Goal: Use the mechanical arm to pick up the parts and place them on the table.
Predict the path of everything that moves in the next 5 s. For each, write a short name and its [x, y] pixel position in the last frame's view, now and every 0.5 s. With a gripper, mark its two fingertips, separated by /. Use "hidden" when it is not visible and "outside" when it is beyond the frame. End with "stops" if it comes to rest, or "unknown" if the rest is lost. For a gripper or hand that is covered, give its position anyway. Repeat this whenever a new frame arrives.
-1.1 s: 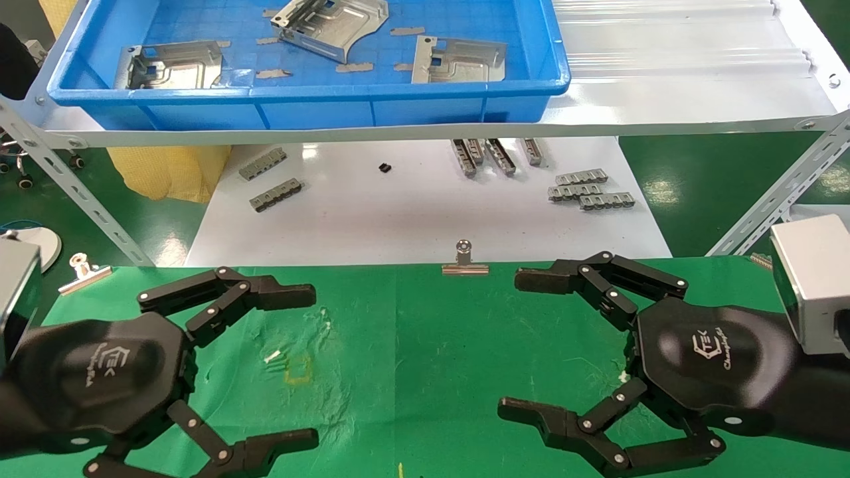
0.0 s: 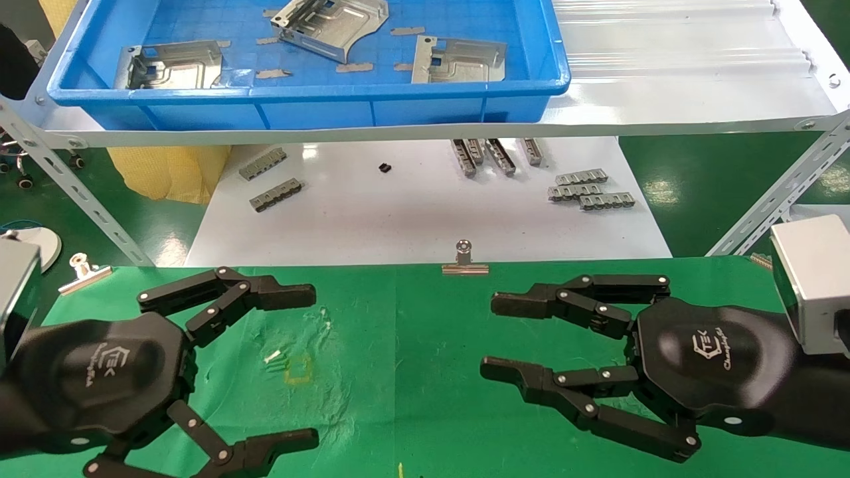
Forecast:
stamped silver metal plate: [332, 23] [332, 23] [332, 23] [332, 23] [332, 23] [334, 18] [345, 2] [354, 59] [314, 271] [302, 370] [304, 362]
robot's left gripper: [313, 406]/[310, 291] [342, 97]/[306, 33] outside [338, 6]/outside [331, 12]/outside outside outside [343, 19]/[337, 8] [330, 266]/[330, 255] [315, 327]/[316, 317] [313, 312]/[312, 295]
robot's right gripper: [534, 363]/[537, 309] [529, 342]/[530, 325] [529, 336]/[530, 331] [529, 336]/[530, 331] [530, 345]/[531, 323] [536, 368]/[539, 305] [546, 387]/[550, 294] stops

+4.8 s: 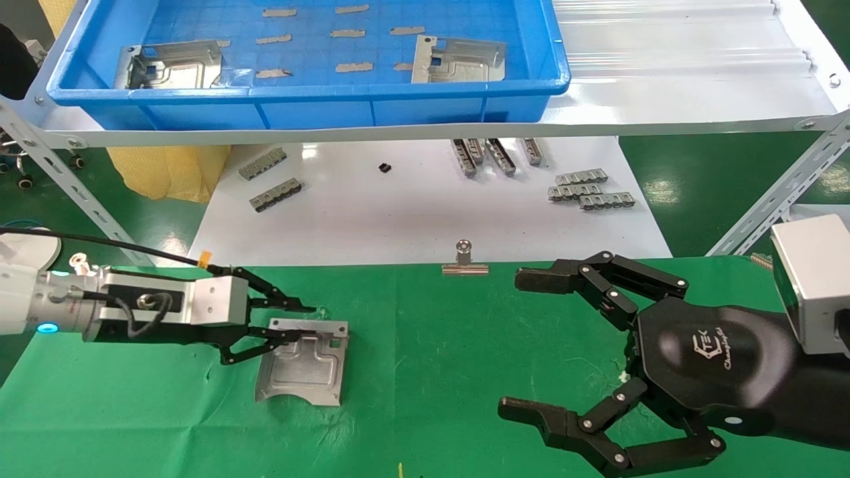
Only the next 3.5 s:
robot's left gripper: [313, 319]/[313, 307] [310, 306]/[305, 278] [310, 312]/[300, 263] [312, 310]/[297, 248] [312, 318]/[298, 247] [312, 360]/[303, 269] [312, 436]/[313, 314] [312, 432]/[312, 312]

